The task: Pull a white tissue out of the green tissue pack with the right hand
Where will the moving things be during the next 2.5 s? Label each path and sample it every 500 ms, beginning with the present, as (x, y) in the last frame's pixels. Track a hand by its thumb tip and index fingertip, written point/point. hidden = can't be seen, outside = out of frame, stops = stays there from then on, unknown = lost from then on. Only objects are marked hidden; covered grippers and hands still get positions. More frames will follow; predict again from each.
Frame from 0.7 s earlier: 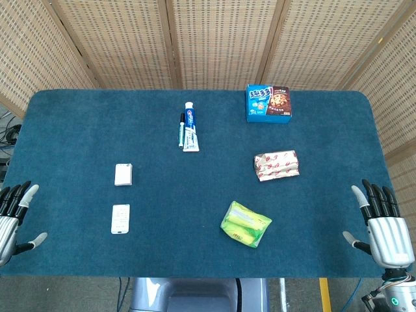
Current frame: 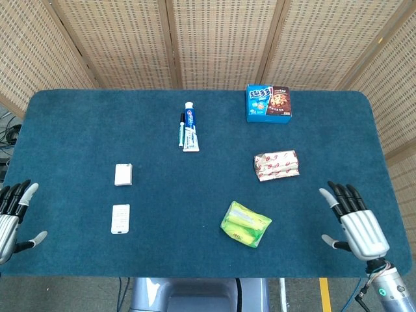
white tissue: (244, 218) (244, 218) (244, 218) (244, 218) (246, 213) (248, 203)
right robot hand: (323, 237)/(320, 190) (276, 237)/(258, 194) (253, 231)/(239, 201) (245, 224)/(239, 209) (244, 208)/(243, 202) (244, 187)/(245, 180)

